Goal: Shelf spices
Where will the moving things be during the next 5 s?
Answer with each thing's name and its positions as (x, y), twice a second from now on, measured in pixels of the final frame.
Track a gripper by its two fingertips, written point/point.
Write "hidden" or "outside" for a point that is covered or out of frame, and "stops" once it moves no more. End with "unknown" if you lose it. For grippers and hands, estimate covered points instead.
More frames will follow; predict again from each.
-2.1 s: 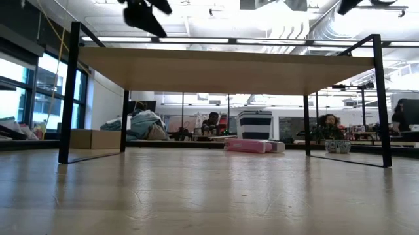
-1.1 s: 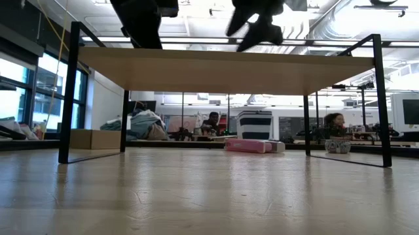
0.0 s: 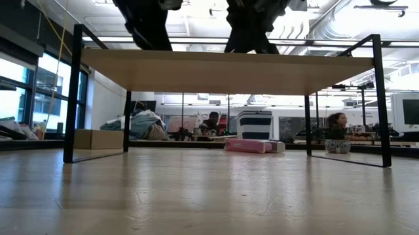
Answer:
wooden shelf with black frame: (223, 84) (223, 84) (223, 84) (223, 84) (223, 84) (219, 84) (215, 84) (211, 84) (208, 84) (213, 86) (206, 86)
robot's left gripper: (170, 64)/(173, 60) (166, 76)/(173, 68) (163, 65)/(168, 60) (177, 60)/(189, 49) (164, 67)/(190, 49) (171, 72)/(194, 55) (174, 76)/(196, 59) (177, 77)/(199, 59) (172, 78)/(195, 60) (180, 76)/(202, 58) (187, 79)/(207, 60)
robot's right gripper: (226, 54)/(229, 58) (234, 60)/(237, 63) (237, 64)/(238, 65) (234, 62)/(236, 65) (240, 67)/(246, 74) (232, 73)/(239, 82) (227, 74)/(235, 83) (217, 76)/(226, 85) (233, 66)/(240, 73) (237, 77)/(243, 82) (227, 83)/(234, 88)

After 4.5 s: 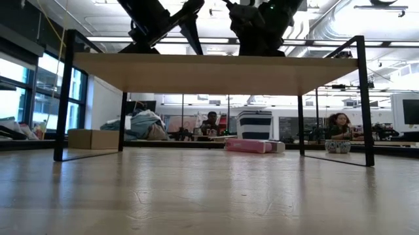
wooden shelf with black frame: (213, 86) (206, 86) (204, 85) (201, 84) (199, 83) (201, 84) (209, 89) (218, 95) (225, 99) stops
orange spice packet: hidden hidden hidden hidden (217, 33) hidden hidden hidden (178, 75) (122, 46) (90, 79)
robot's left gripper: (180, 76)/(202, 58) (187, 79)/(207, 60) (199, 69)/(217, 49) (207, 61)/(215, 53) (203, 16)/(203, 16) outside (102, 24)/(102, 24) (172, 71)/(172, 71) (188, 47)/(188, 47) (126, 36)/(126, 36) (105, 64)/(105, 64)
robot's right gripper: (237, 77)/(243, 82) (227, 83)/(234, 88) (221, 71)/(226, 79) (229, 70)/(233, 76) (249, 31)/(252, 39) (250, 6)/(250, 18) (246, 13)/(245, 25) (249, 3)/(248, 16) outside/(264, 10) outside/(263, 11) (260, 1)/(262, 12)

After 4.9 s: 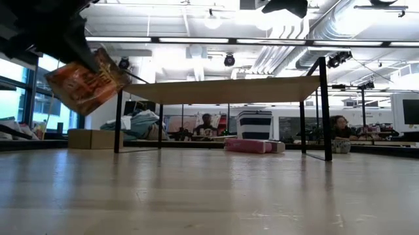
orange spice packet: (88, 81) (99, 69) (100, 104) (100, 151) (95, 151) (95, 151) (95, 151) (95, 151) (95, 151) (84, 153) (72, 155)
robot's left gripper: (98, 70)/(98, 70) (108, 54)/(108, 54) (111, 68)/(112, 67) (112, 76)/(120, 69) (114, 83)/(114, 82) (147, 24)/(153, 16) (160, 54)/(160, 53) (178, 79)/(178, 79) (173, 102)/(173, 102) (166, 103)/(166, 103) (173, 96)/(173, 96)
robot's right gripper: (261, 0)/(262, 12) outside/(250, 8) outside/(237, 4) outside/(238, 4) outside (261, 10)/(270, 21) (260, 43)/(260, 44) (249, 48)/(249, 48) (247, 44)/(247, 44) (260, 46)/(260, 46) (289, 34)/(289, 34)

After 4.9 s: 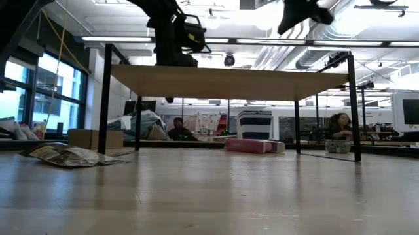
robot's left gripper: (170, 100)/(170, 100) (175, 51)/(175, 51) (145, 21)/(145, 21) (138, 13)/(138, 13) (133, 15)/(133, 13) (136, 16)/(136, 15) (153, 22)/(153, 20) (156, 31)/(157, 30) stops
robot's right gripper: (279, 34)/(279, 34) (307, 26)/(307, 26) (307, 4)/(307, 4) outside outside outside outside (411, 20)/(398, 35) outside outside outside

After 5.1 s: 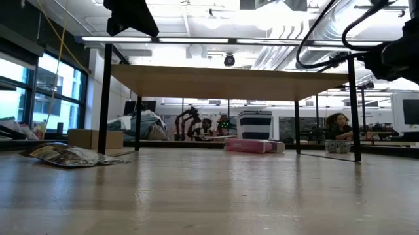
yellow spice jar: hidden hidden (346, 13) (296, 44) (288, 54) stops
robot's right gripper: outside outside (342, 3)/(355, 13) (286, 47)/(295, 52) (284, 53)/(297, 61) (279, 32)/(292, 44) (287, 21)/(290, 24) (290, 29)/(290, 29) (290, 43)/(290, 43) (285, 30)/(285, 30) (285, 34)/(285, 34)

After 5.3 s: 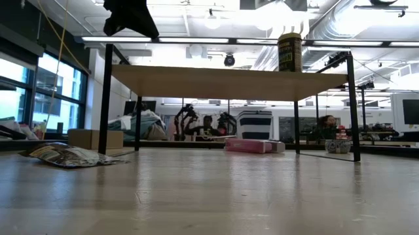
robot's left gripper: (157, 36)/(157, 35) outside outside outside outside outside outside outside outside outside (17, 25)/(17, 24)
robot's right gripper: outside outside outside outside/(294, 8) outside/(283, 8) outside/(281, 12) outside/(281, 12) outside/(281, 12) outside/(282, 12) outside/(284, 5) outside

